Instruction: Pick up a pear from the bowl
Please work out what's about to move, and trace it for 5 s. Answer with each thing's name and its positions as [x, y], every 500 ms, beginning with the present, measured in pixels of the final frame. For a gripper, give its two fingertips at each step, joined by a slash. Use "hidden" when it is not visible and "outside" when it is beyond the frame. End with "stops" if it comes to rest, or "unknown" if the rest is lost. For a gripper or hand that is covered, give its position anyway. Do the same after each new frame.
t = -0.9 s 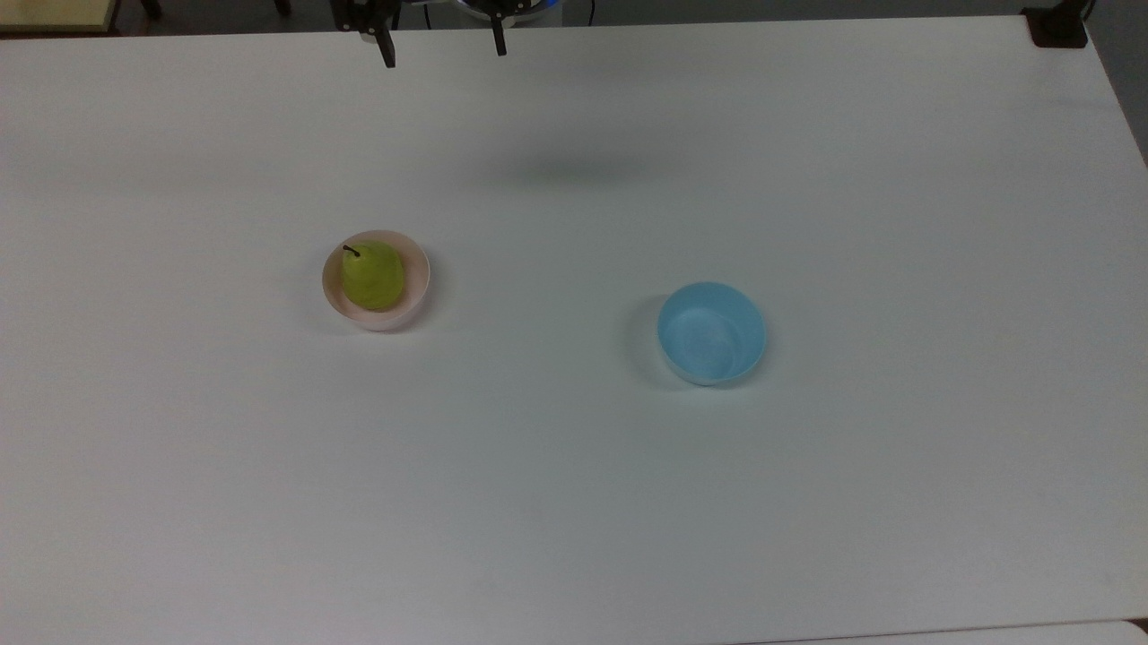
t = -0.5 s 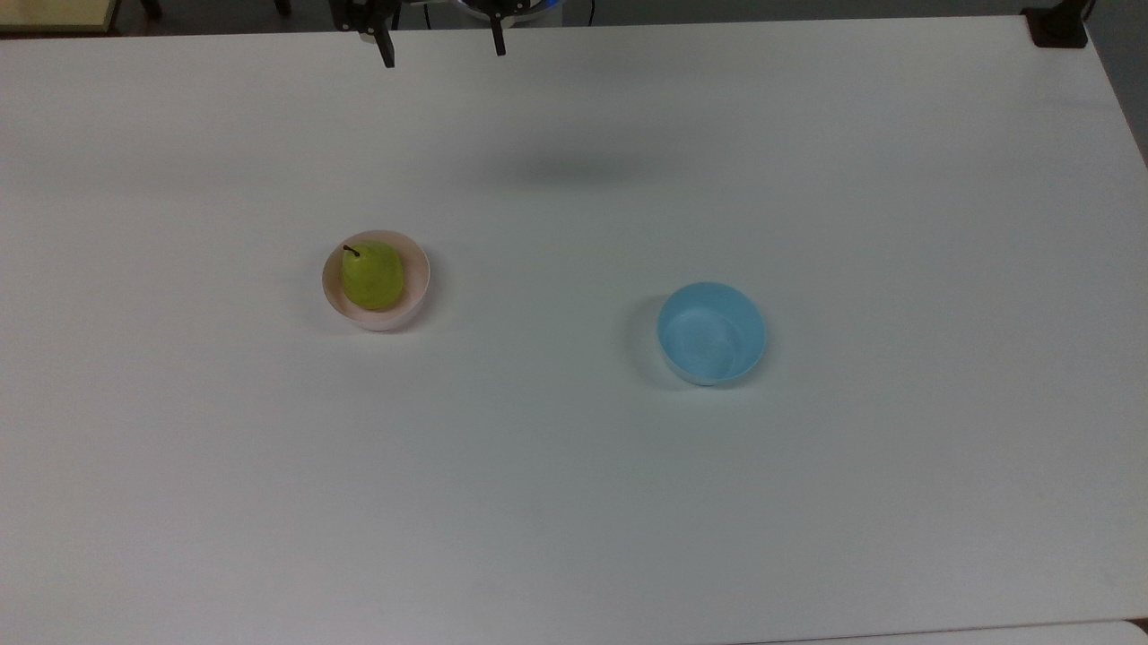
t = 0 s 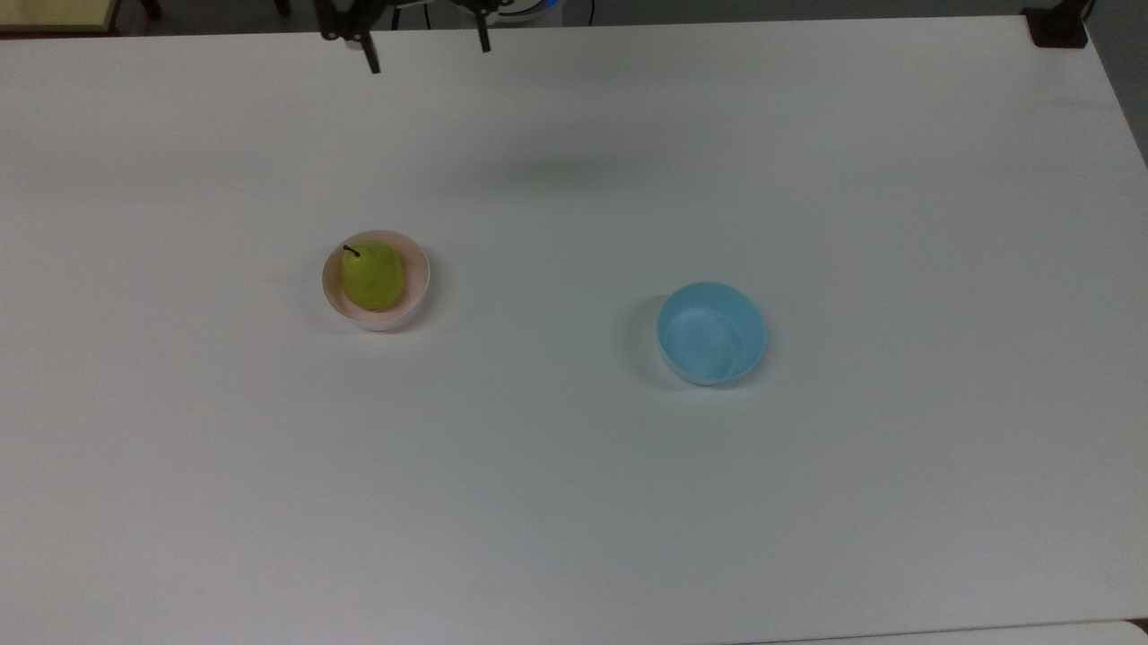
green pear: [373, 274] [373, 274] [373, 274] [373, 274] [371, 272] [361, 265] [347, 244] [329, 201] [256, 188] [161, 218] [125, 256]
gripper: [379, 63]/[479, 43] [268, 123]/[364, 102] [291, 221]/[377, 213] [310, 258]/[390, 255] [335, 272]/[392, 269] [340, 273]/[387, 271] [315, 240]/[367, 239] [299, 183]/[355, 182] [234, 177]/[291, 176] [120, 209]/[176, 211] [87, 254]/[138, 257]

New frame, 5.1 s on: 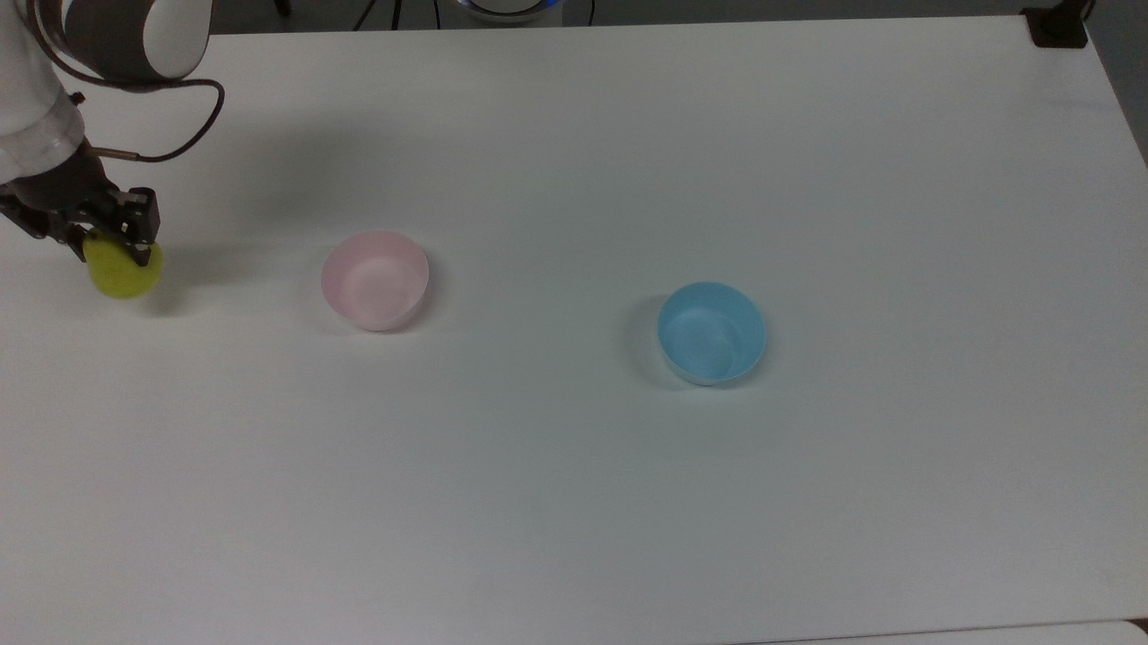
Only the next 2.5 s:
green pear: [124, 262] [149, 280] [158, 285] stops
gripper: [92, 258]/[142, 260] [119, 274]/[166, 276] [120, 277]/[176, 278] [86, 256]/[175, 256] [155, 169]/[257, 171] [274, 84]/[379, 83]

